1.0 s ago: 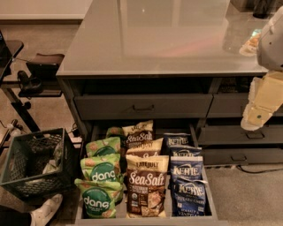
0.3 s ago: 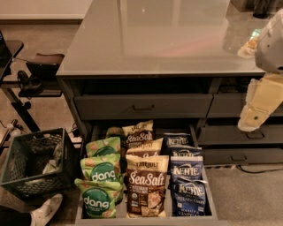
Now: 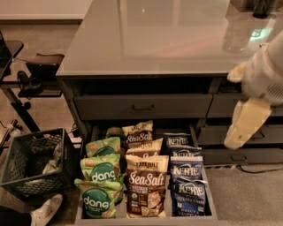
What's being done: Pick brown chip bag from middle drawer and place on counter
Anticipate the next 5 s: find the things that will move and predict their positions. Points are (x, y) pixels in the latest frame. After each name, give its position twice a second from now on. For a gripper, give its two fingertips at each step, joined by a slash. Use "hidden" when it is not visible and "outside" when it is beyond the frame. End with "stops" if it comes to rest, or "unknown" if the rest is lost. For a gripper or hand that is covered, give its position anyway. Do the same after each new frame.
robot gripper: (230, 146)/(229, 78) (210, 171)/(212, 113) (200, 178)/(203, 123) (191, 181)/(196, 129) (179, 183)/(185, 137) (168, 185)/(175, 143) (161, 186)/(165, 148) (159, 188)/(163, 151) (156, 188)/(161, 155) (155, 181)/(159, 160) (154, 176)/(158, 162)

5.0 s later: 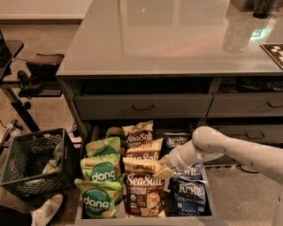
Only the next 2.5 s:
brown Sea Salt chip bag: (145, 188) (146, 189) (146, 191) (148, 193) (147, 189) (147, 179)
robot gripper: (154, 176)/(158, 162) (155, 177)/(159, 165) (157, 182)/(161, 170) (159, 186)/(162, 174) (157, 184)/(162, 170) (159, 172)/(164, 159)

